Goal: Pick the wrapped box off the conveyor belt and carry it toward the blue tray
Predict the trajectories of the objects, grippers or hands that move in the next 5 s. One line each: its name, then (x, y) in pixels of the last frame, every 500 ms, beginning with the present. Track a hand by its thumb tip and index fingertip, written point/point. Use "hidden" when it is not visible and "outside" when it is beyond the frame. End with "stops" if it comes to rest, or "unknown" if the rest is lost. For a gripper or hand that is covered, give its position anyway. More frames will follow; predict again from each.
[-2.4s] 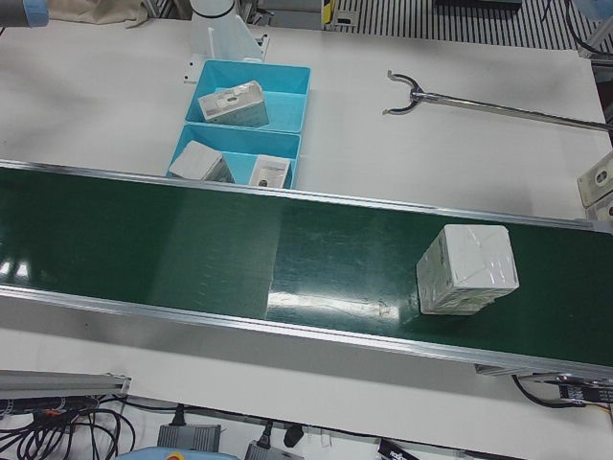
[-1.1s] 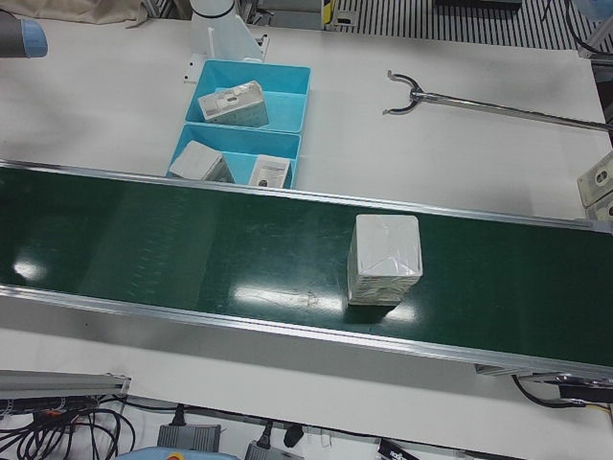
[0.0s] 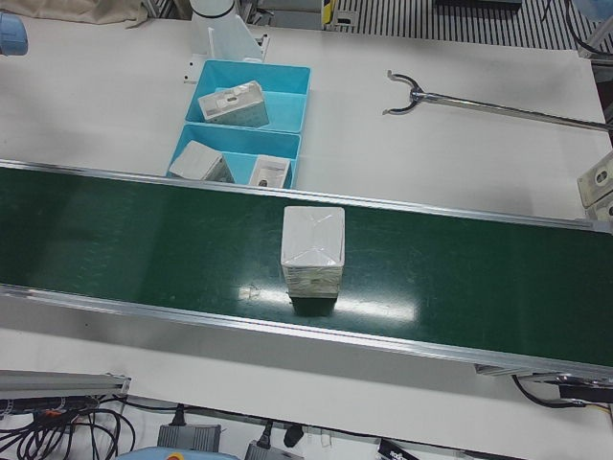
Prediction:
plastic-wrapped white box: (313, 251) (278, 247) (249, 244) (217, 241) (187, 237) (158, 234) (130, 230) (103, 227) (77, 224) (51, 220) (27, 217)

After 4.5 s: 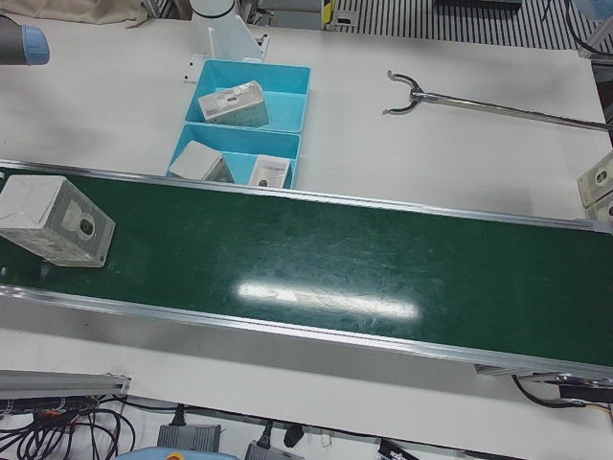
plastic-wrapped white box: (53, 220) (29, 217) (17, 217) (8, 218) (3, 206) (12, 164) (30, 111) (96, 92) (125, 93) (154, 95) (174, 99)
white and black robot hand: outside outside outside outside outside outside (11, 87)/(12, 131) (78, 65)/(69, 102) (106, 65)/(108, 103) (133, 65)/(147, 104) (153, 64)/(170, 106)

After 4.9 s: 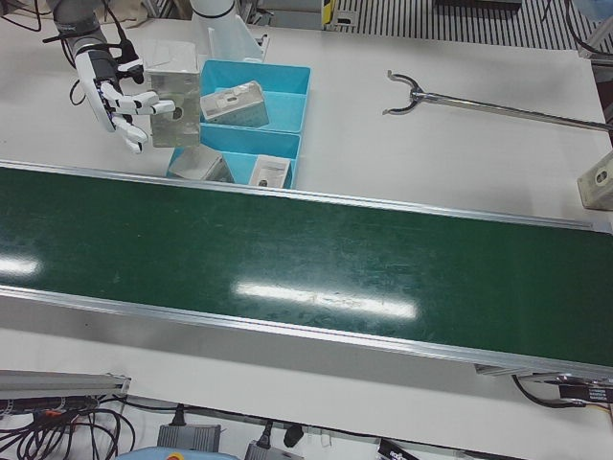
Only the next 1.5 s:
plastic-wrapped white box: (174, 96) (173, 109) (171, 121) (170, 131)
white and black robot hand: (153, 65)/(174, 105) (153, 62)/(159, 107) (152, 58)/(143, 108) (151, 56)/(131, 109)

